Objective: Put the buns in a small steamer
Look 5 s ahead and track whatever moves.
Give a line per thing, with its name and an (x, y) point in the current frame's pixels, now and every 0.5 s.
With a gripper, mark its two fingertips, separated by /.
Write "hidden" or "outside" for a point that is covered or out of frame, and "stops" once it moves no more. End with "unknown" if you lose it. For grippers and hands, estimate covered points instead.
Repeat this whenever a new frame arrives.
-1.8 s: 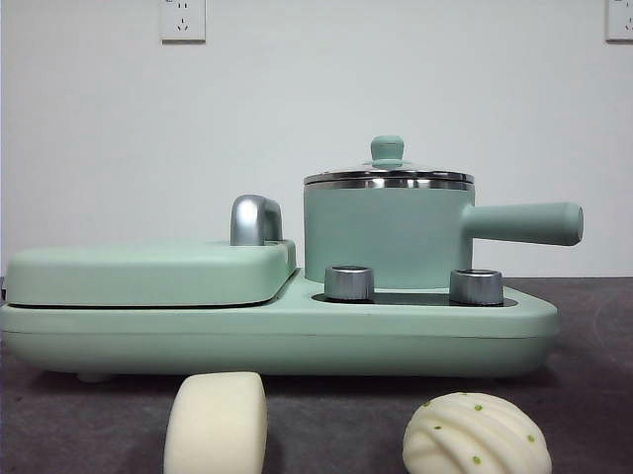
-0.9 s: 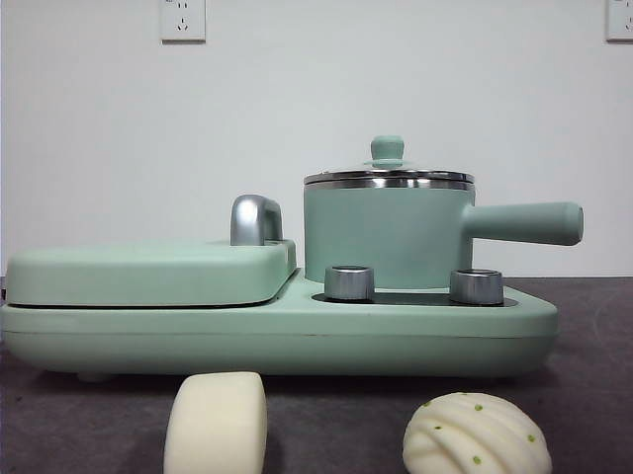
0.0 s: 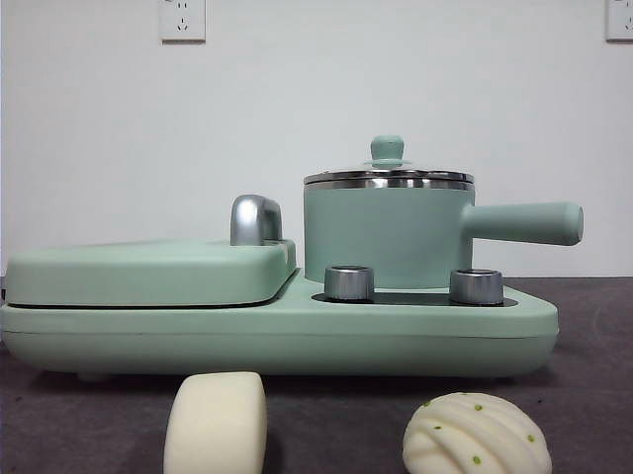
glass lid with green knob: (389, 167) (389, 167) (389, 167) (389, 167) (389, 167) (389, 167) (389, 167) (390, 163) (362, 95) (299, 76) (241, 92)
left gripper: outside outside (106, 39)/(142, 0) (200, 86)/(253, 12) (294, 107)/(354, 61) (366, 131)/(425, 107) (378, 158)/(421, 148) (379, 152)/(413, 147) (348, 77)/(383, 71) (286, 55)/(321, 51) (229, 71)/(263, 70)

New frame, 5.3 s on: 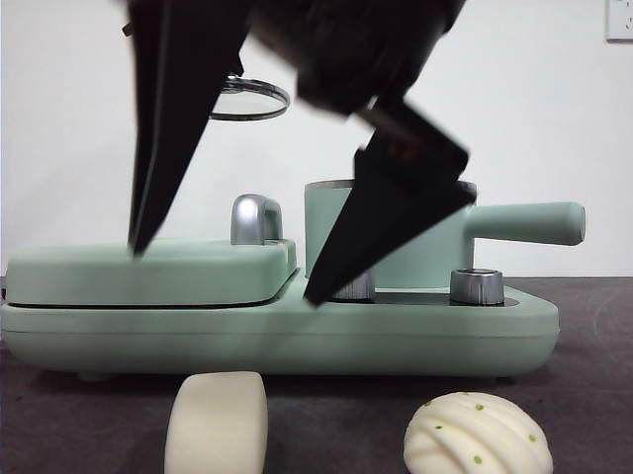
glass lid with green knob: (220, 97) (207, 97) (214, 97) (210, 97) (199, 98) stops
plain white rectangular bun: (216, 428) (216, 428) (214, 424) (239, 344) (308, 153) (359, 138) hidden hidden hidden hidden hidden
left gripper: (207, 76)/(241, 75) (195, 77)/(229, 77) (203, 75)/(236, 76) (199, 76)/(232, 77) (189, 78)/(221, 79) stops
right gripper: (136, 254)/(311, 302) (137, 380)/(296, 389) (159, 430)/(271, 426) (200, 343)/(279, 342) (280, 149)/(337, 155) (339, 137)/(381, 138) (357, 196)/(396, 197) (347, 206)/(398, 213) (329, 180)/(397, 195) (352, 85)/(422, 108) (427, 0)/(501, 13)

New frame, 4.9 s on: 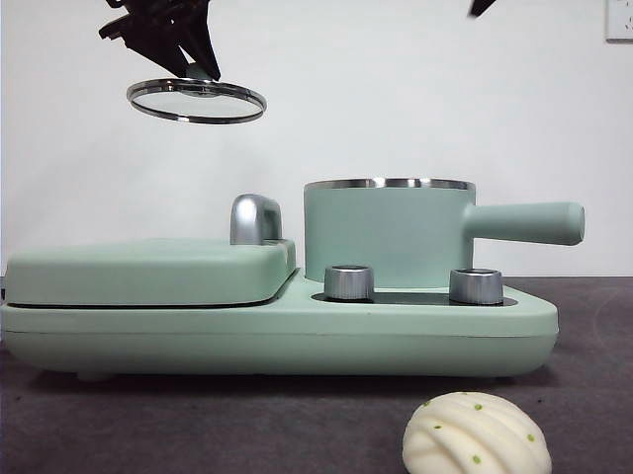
twisted bun with green specks: (477, 439) (477, 439) (477, 439) (477, 439) (477, 439) (476, 437) (433, 326) (396, 65) (408, 120) (417, 175) hidden
right gripper: (401, 0)/(472, 16) (529, 4)/(613, 8) (502, 189)/(589, 215) (449, 387)/(551, 375) (411, 453)/(517, 416) (449, 471)/(523, 433) (410, 334)/(472, 306) (377, 71)/(428, 62) (396, 128)/(431, 118) (404, 192)/(437, 185) (396, 214)/(440, 211)

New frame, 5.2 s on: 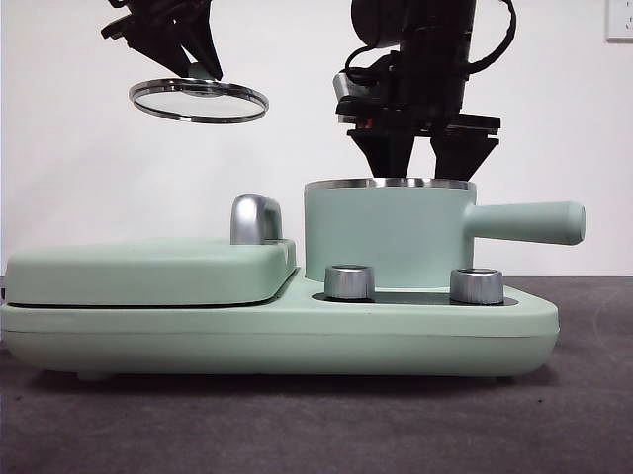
glass lid with green knob: (199, 98) (199, 98) (207, 98) (256, 92) (326, 80) (395, 61) (395, 107) (393, 150) (393, 163) stops
left gripper: (188, 78)/(221, 79) (188, 78)/(221, 79) (195, 78)/(229, 80) (242, 68)/(278, 69) (309, 50)/(347, 51) (376, 30)/(418, 29) (379, 80)/(420, 80) (378, 131)/(417, 131) (378, 156)/(414, 154) (354, 131)/(416, 110) outside
right gripper: (393, 223)/(442, 223) (382, 176)/(438, 177) (404, 64)/(465, 69) outside outside outside outside outside outside outside outside

